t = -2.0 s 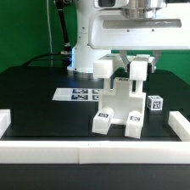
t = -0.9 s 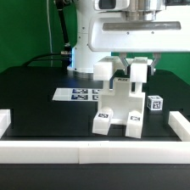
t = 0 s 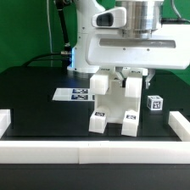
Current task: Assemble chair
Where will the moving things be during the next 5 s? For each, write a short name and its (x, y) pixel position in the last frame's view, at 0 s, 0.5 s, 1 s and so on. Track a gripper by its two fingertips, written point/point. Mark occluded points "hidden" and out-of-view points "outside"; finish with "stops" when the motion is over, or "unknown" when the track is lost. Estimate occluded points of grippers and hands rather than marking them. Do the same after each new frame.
white chair back: (120, 78) (118, 82) (117, 83) (117, 84) (117, 84) (117, 84) (116, 86) stops
white chair seat with legs: (116, 107) (115, 107) (115, 109) (115, 110) (115, 110) (115, 109) (117, 100) (117, 99) stops
gripper: (128, 86)/(142, 86) (126, 93)/(140, 94) (126, 94)/(140, 95) (125, 96)/(141, 96) (117, 95)/(149, 97) (119, 85)/(152, 86) (131, 60)/(164, 60) (143, 62)/(176, 62) (139, 58)/(171, 58) (111, 59)/(141, 57) (109, 61)/(139, 59)

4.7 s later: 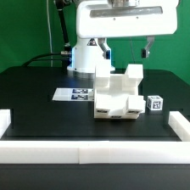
white chair seat with legs: (117, 99) (117, 99) (117, 99) (118, 102) (118, 107) (118, 110) stops
gripper: (111, 59)/(141, 58) (106, 63)/(136, 62) (103, 69)/(133, 68) (102, 73)/(132, 73) (101, 80)/(132, 80) (100, 83)/(133, 84) (103, 73)/(136, 74) (110, 59)/(141, 59) (116, 55)/(146, 55) (128, 61)/(155, 62) (145, 70)/(173, 73)

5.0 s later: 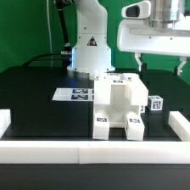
white chair back: (118, 84) (118, 84) (117, 84) (115, 84) stops
gripper: (145, 70)/(173, 73) (144, 77)/(172, 81) (139, 80)/(166, 84) (132, 81)/(160, 84) (129, 82)/(156, 85) (138, 79)/(165, 83) (142, 80)/(169, 83) (153, 82)/(179, 84) (152, 83)/(179, 85) (147, 93)/(174, 95) (145, 98)/(171, 100)

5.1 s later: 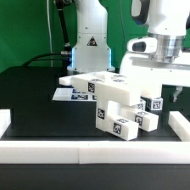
white cube nut with markers: (155, 103) (155, 103) (155, 103) (155, 101) (156, 85) (148, 60) (146, 57) (143, 58) (138, 60) (133, 63) (129, 64)
gripper: (145, 98)/(170, 101) (143, 101)/(168, 104) (148, 102)/(163, 104) (149, 102)/(161, 104) (153, 84)/(164, 85) (141, 60)/(153, 60) (142, 57)/(155, 58) (135, 59)/(148, 59) (132, 61)/(146, 60) (125, 64)/(139, 63) (122, 65)/(135, 64)

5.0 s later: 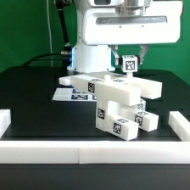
white chair back: (114, 84) (115, 84) (116, 85) (116, 85) stops
white chair seat with legs: (121, 110) (121, 110) (123, 111) (123, 112) (123, 112) (123, 112) (123, 112) (124, 111) stops
white cube nut with markers: (129, 64) (131, 66) (132, 68) (133, 68) (132, 68) (132, 68) (131, 68) (131, 68) (133, 68) stops
gripper: (122, 65)/(135, 64) (124, 67)/(137, 66) (124, 69)/(138, 69) (125, 69)/(138, 69) (125, 69)/(138, 69) (125, 69)/(139, 69) (126, 68)/(139, 70) (128, 68)/(138, 70) (131, 68)/(138, 71) (128, 66)/(143, 72) (123, 67)/(149, 71)

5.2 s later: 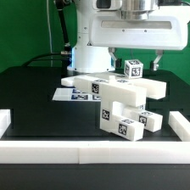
gripper: (122, 67)/(150, 70) (120, 69)/(150, 69) (123, 70)/(146, 68) (128, 69)/(141, 68) (129, 68)/(142, 69) (130, 68)/(143, 70) (131, 68)/(142, 70) (127, 67)/(147, 71) (122, 68)/(151, 70) (121, 69)/(151, 69) (121, 70)/(149, 68)

